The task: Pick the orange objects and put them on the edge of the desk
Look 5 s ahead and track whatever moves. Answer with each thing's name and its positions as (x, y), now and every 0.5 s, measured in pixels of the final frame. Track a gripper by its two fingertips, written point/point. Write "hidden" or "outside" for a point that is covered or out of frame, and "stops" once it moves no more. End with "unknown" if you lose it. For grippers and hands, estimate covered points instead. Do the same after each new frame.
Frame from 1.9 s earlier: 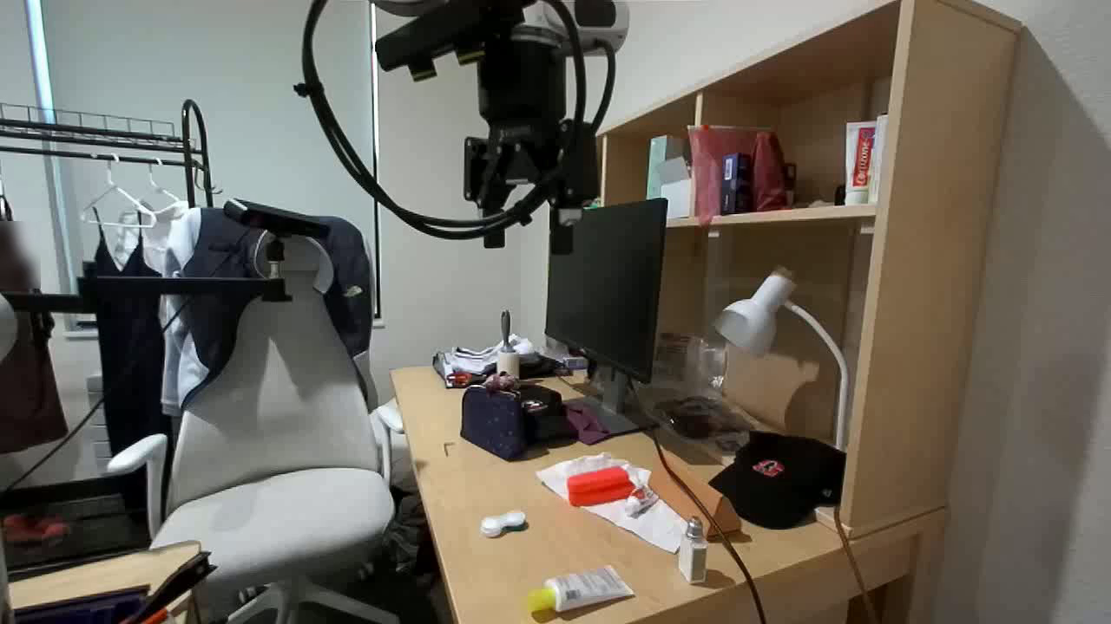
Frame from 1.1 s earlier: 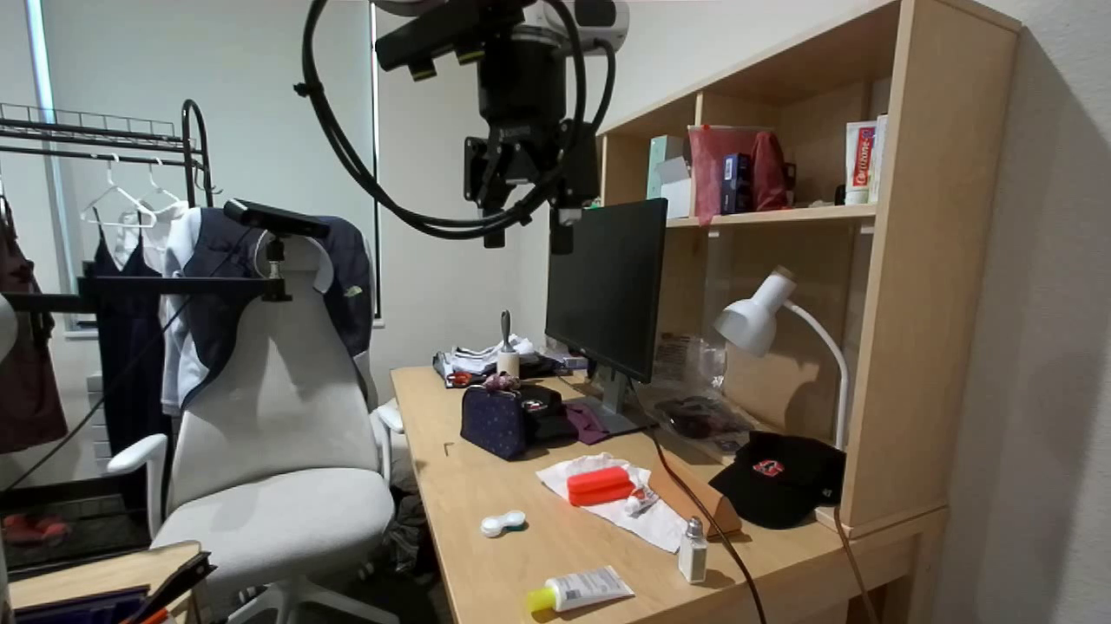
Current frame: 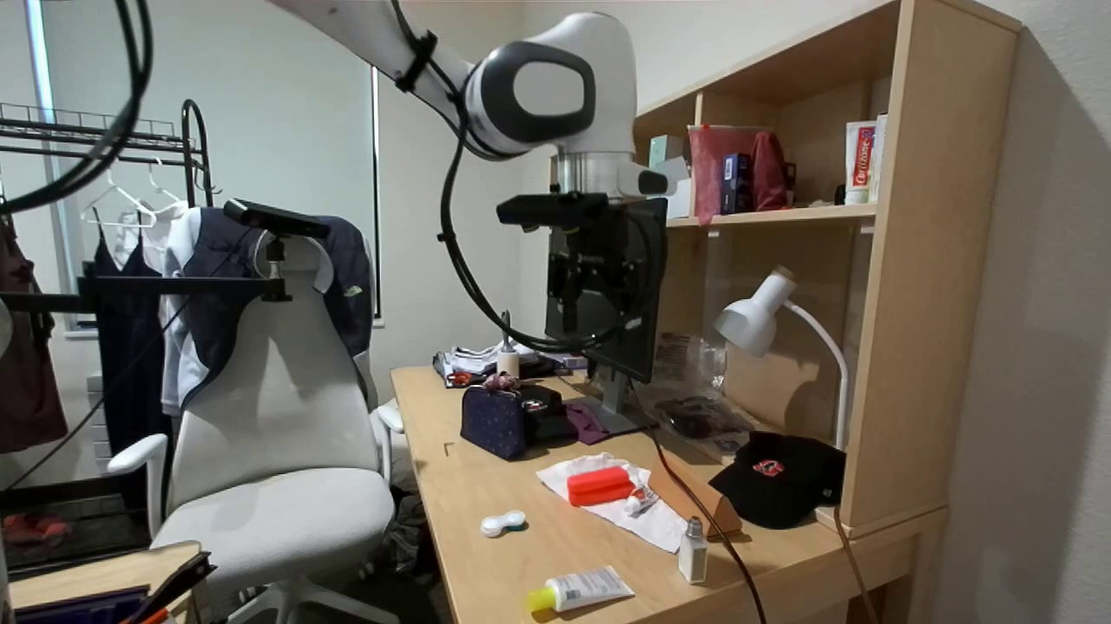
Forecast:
gripper: (624, 347)/(573, 333) (644, 399)/(605, 380) (632, 446)/(594, 427) (634, 445)/(596, 425) (619, 466)/(585, 446) (609, 484)/(577, 466) (616, 496)/(585, 479) (628, 500)/(602, 484) (627, 497)/(609, 486) (631, 497)/(601, 478) (629, 497)/(598, 478)

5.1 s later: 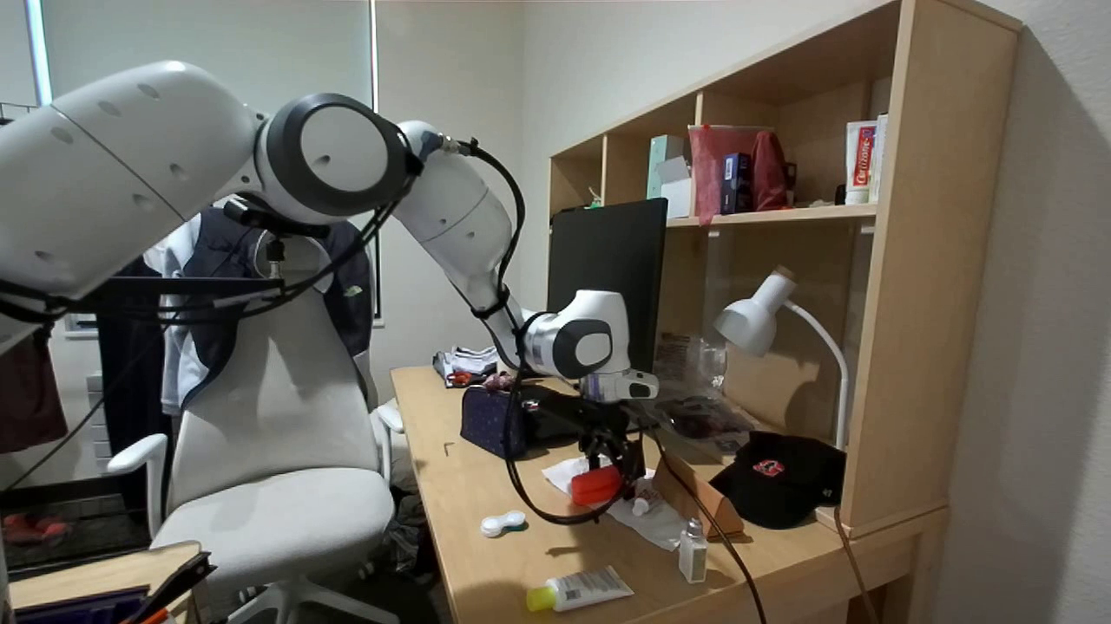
orange flat case: (597, 484) (597, 484) (596, 484) (585, 462) (581, 431) (596, 419) (621, 418) (651, 421) (693, 441) (707, 462) (720, 481)
orange cylindrical tube: (604, 494) (604, 494) (604, 493) (595, 470) (593, 439) (611, 428) (636, 428) (667, 432) (710, 453) (724, 474) (736, 493)
gripper: (628, 497)/(597, 478) (625, 493)/(597, 476) (618, 494)/(603, 484) (611, 476)/(596, 467) (597, 439)/(581, 431) (636, 428)/(619, 421) (631, 430)/(614, 423) (681, 434)/(662, 427) (730, 461)/(710, 452) (736, 472)/(715, 462) (760, 516)/(740, 501)

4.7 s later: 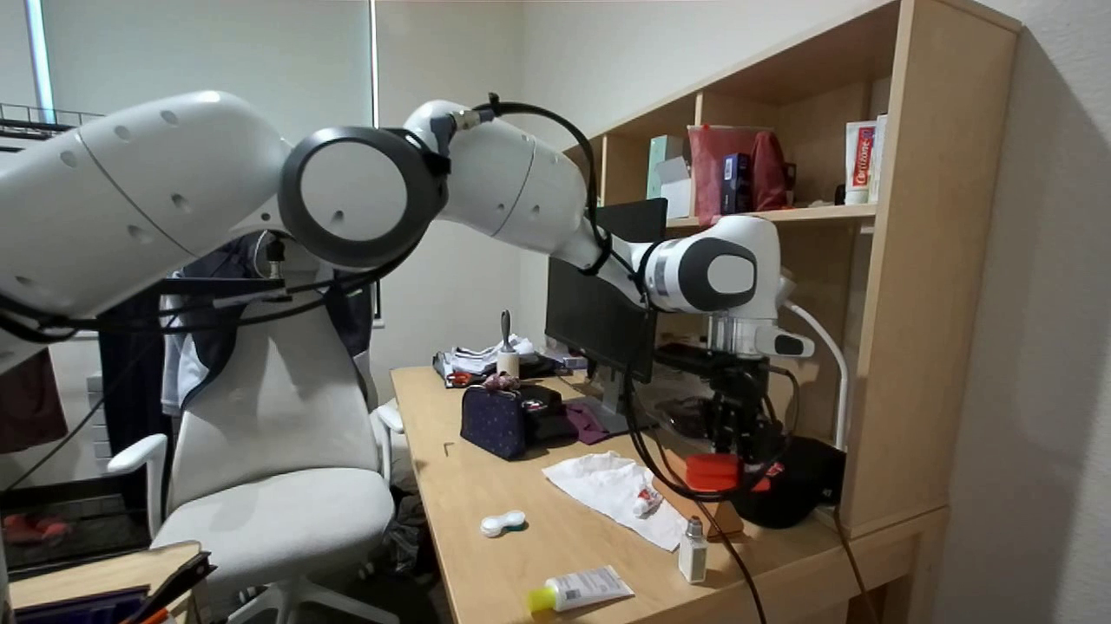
orange flat case: (713, 471) (725, 489) (736, 507) (740, 518) (748, 523) (749, 528) (752, 532) stops
orange cylindrical tube: (731, 484) (741, 501) (752, 518) (756, 529) stops
gripper: (745, 487)/(724, 475) (771, 532)/(749, 516) (770, 526)/(748, 511) (769, 534)/(747, 519) (786, 539)/(763, 523) (779, 545)/(756, 529) (784, 550)/(747, 524) (790, 545)/(744, 514) (781, 551)/(743, 524) (770, 554)/(748, 538) (763, 546)/(742, 530)

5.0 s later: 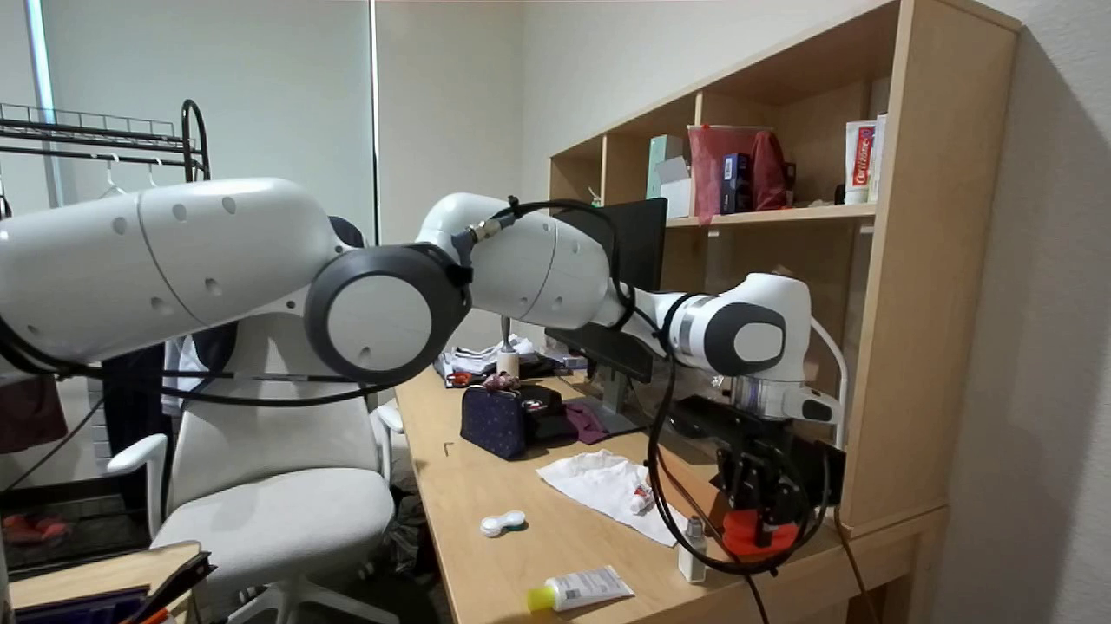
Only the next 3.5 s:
gripper: (763, 546)/(742, 530) (766, 540)/(746, 524) (766, 546)/(746, 530) (772, 552)/(751, 536) (770, 555)/(735, 531) (779, 552)/(734, 522) (778, 543)/(731, 514) (763, 460)/(715, 440)

